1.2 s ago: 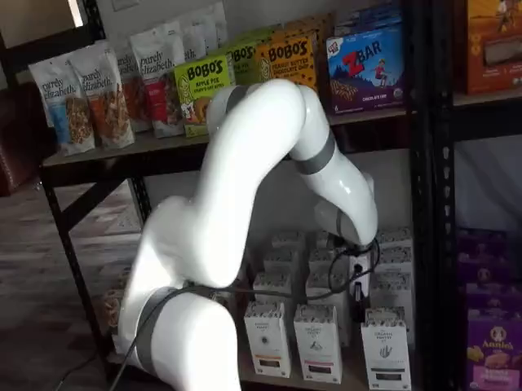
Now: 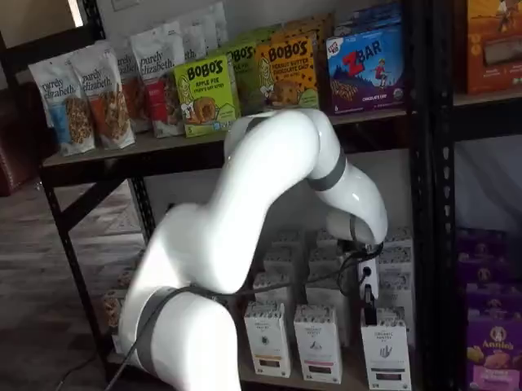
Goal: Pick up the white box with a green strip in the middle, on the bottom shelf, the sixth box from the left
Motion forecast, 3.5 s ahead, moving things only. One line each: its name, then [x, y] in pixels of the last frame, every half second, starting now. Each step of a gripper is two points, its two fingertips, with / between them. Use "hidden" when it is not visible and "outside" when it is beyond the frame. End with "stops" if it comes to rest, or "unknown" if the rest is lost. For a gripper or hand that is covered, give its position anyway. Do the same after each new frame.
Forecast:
gripper: [371, 320]/[372, 295] [374, 325]/[374, 300] [375, 331]/[376, 306] [376, 340]/[376, 314] [377, 339]/[377, 317] [375, 338]/[375, 319] [375, 336]/[375, 321] [367, 341]/[367, 324]

